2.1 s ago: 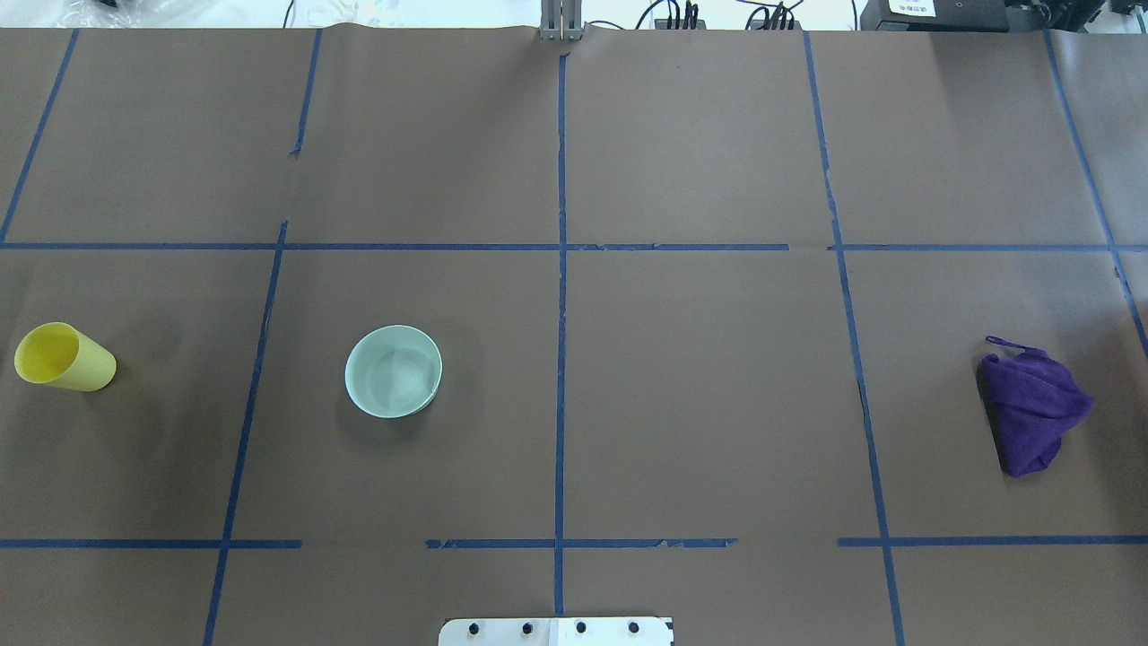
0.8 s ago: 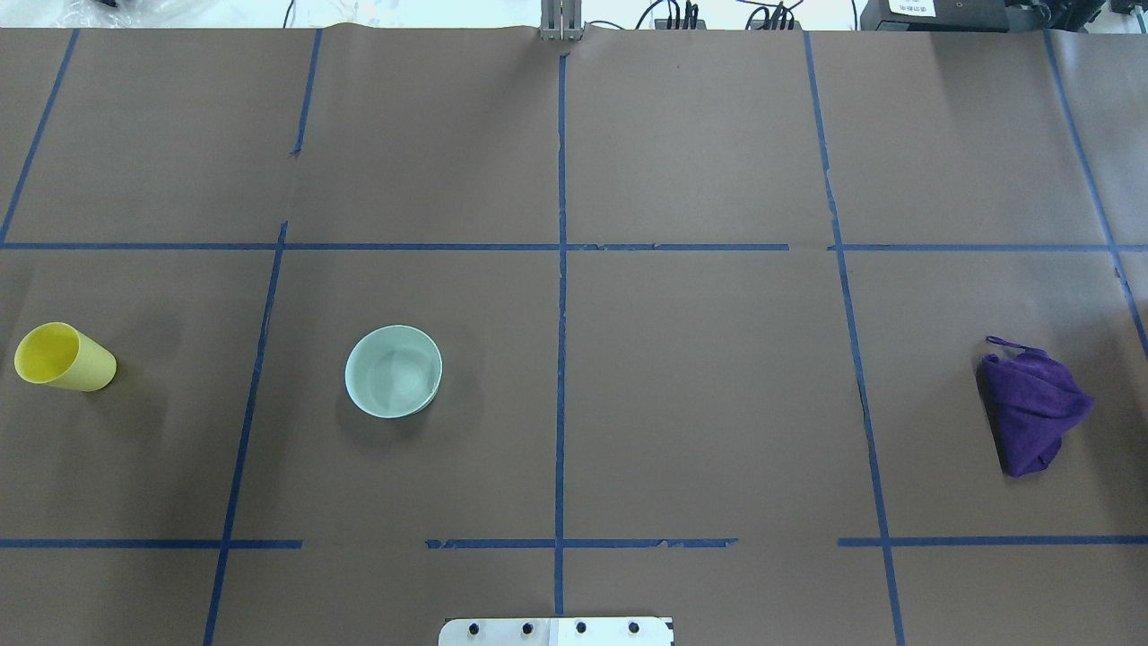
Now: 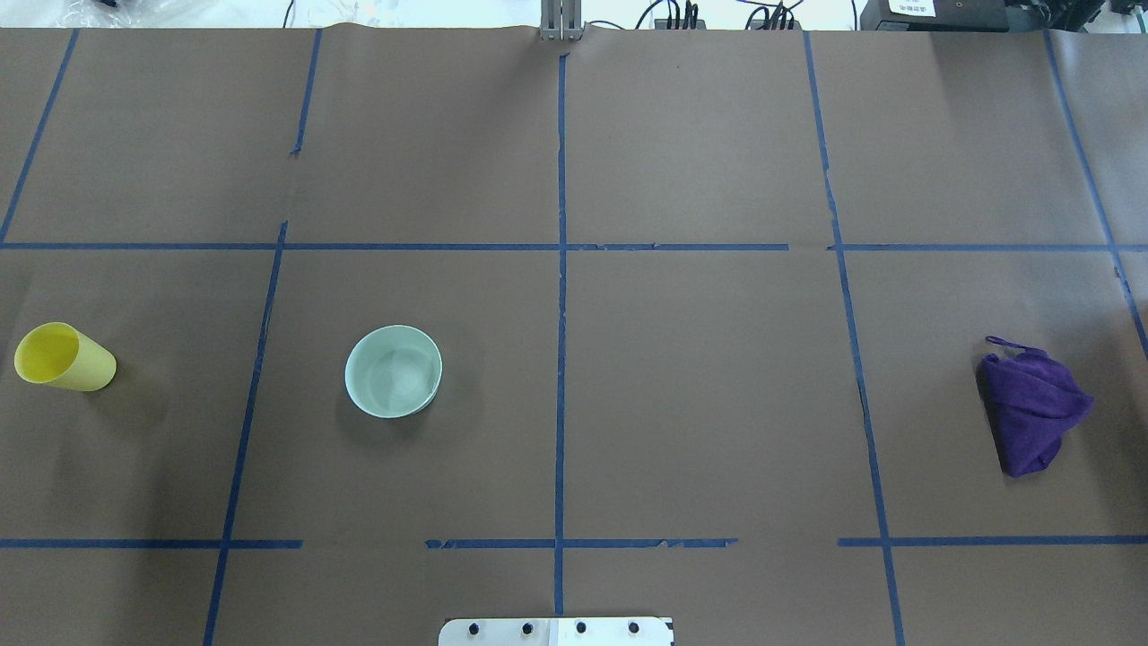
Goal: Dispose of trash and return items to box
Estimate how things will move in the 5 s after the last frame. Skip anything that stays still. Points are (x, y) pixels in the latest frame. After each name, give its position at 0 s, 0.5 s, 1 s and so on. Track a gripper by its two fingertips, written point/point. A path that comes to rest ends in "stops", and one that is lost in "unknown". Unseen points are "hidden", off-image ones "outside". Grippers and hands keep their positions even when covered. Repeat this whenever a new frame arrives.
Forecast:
yellow plastic cup: (65, 357) (65, 357) (65, 357) (66, 356) (67, 354) (70, 352) (65, 343) (48, 300) hidden hidden hidden
left gripper: outside (19, 337)/(1, 346) (54, 334)/(4, 345) (52, 341)/(17, 349) (50, 347)/(29, 353) (50, 350)/(39, 354) (43, 340)/(32, 345) (25, 298)/(15, 303) outside outside outside
right gripper: outside outside outside outside outside outside outside outside outside (1058, 358)/(1120, 365) (1024, 397)/(1079, 400)

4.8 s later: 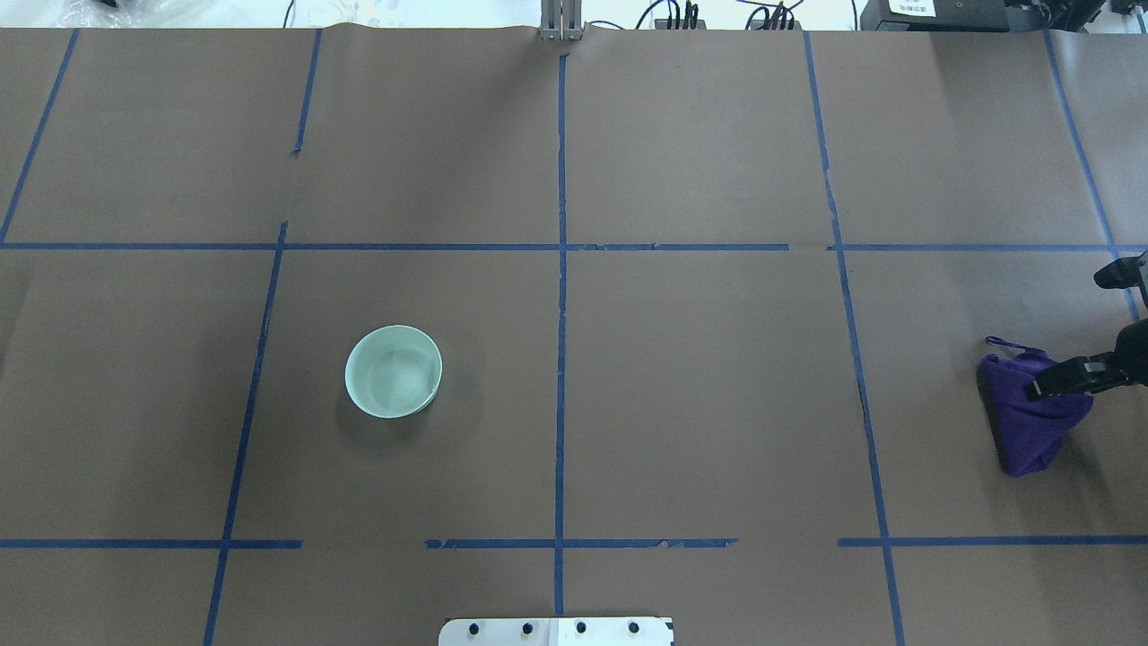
purple cloth: (1033, 407) (1028, 407) (1026, 406) (1028, 383) (1035, 340) (1058, 280) (1085, 225) (1097, 198) (1102, 185) stops
right gripper: (1028, 389)/(1087, 393) (1024, 402)/(1066, 406) (1030, 402)/(1050, 406) (1045, 380)/(1054, 383) (1068, 336)/(1079, 340) (1105, 274)/(1115, 279) outside outside outside outside outside

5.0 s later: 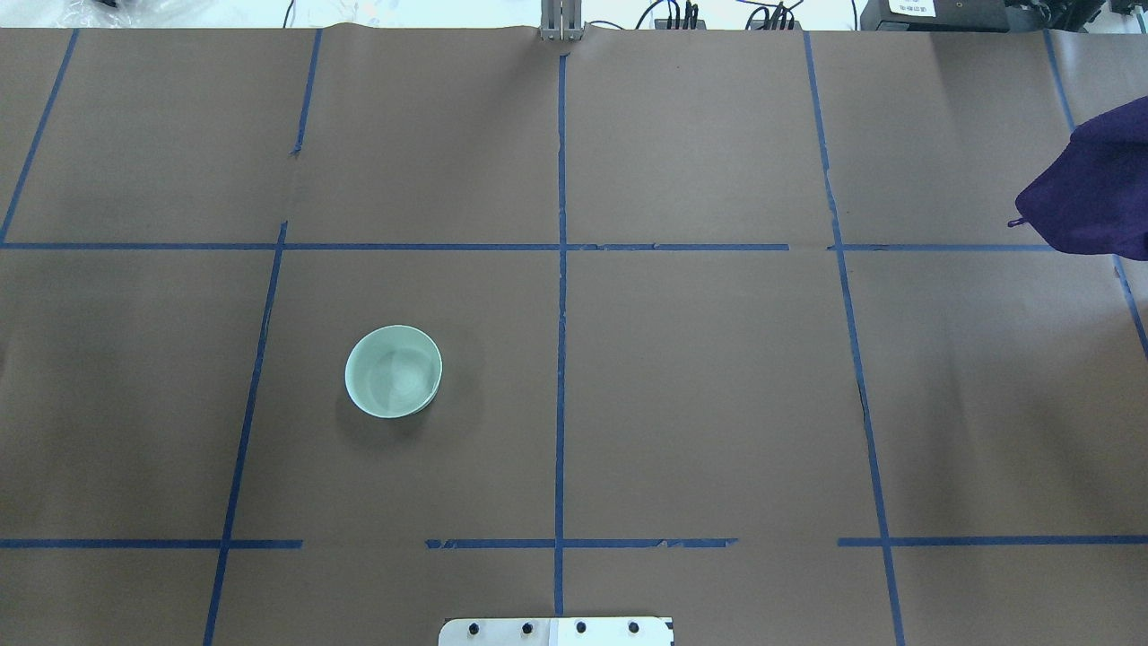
left gripper: outside outside outside outside (165, 215)/(102, 228) (228, 236)/(167, 248) (306, 263)/(245, 277) (355, 292)/(300, 305) (401, 321)/(354, 333) (403, 350)/(352, 364) (390, 363)/(362, 371)

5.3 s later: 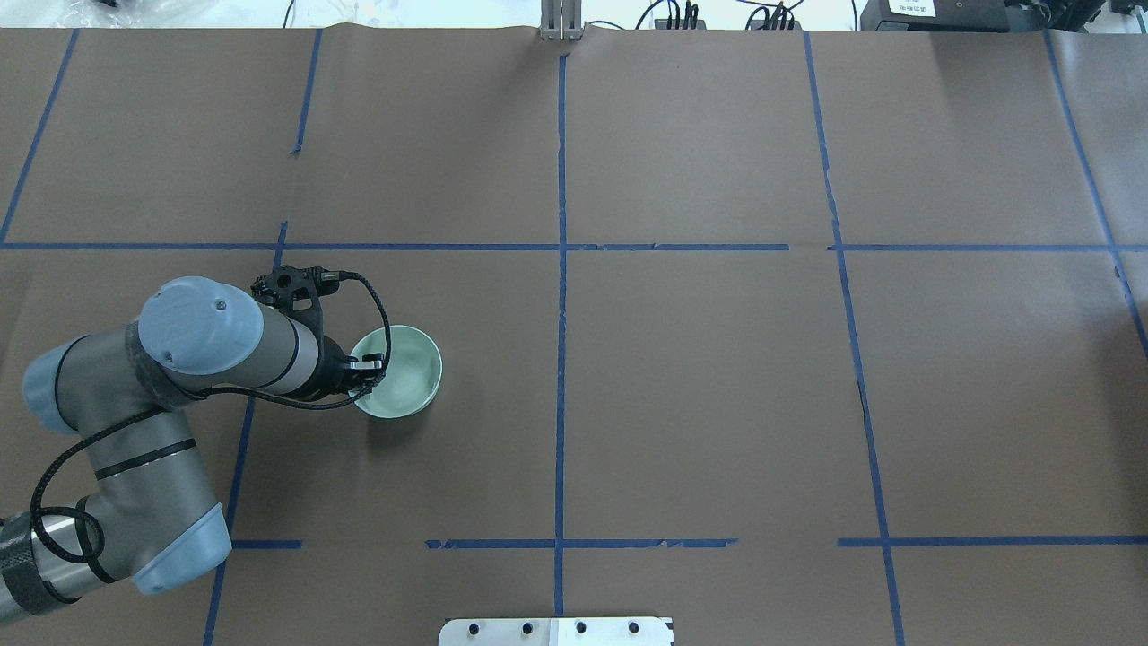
pale green bowl: (393, 371) (393, 362) (283, 310) (161, 253) (54, 203) hidden hidden hidden hidden hidden hidden
left gripper: (382, 368)/(368, 373) (374, 355)/(361, 360) (258, 305)/(246, 311) (130, 252)/(119, 257) (18, 205)/(7, 210) outside outside outside outside outside outside

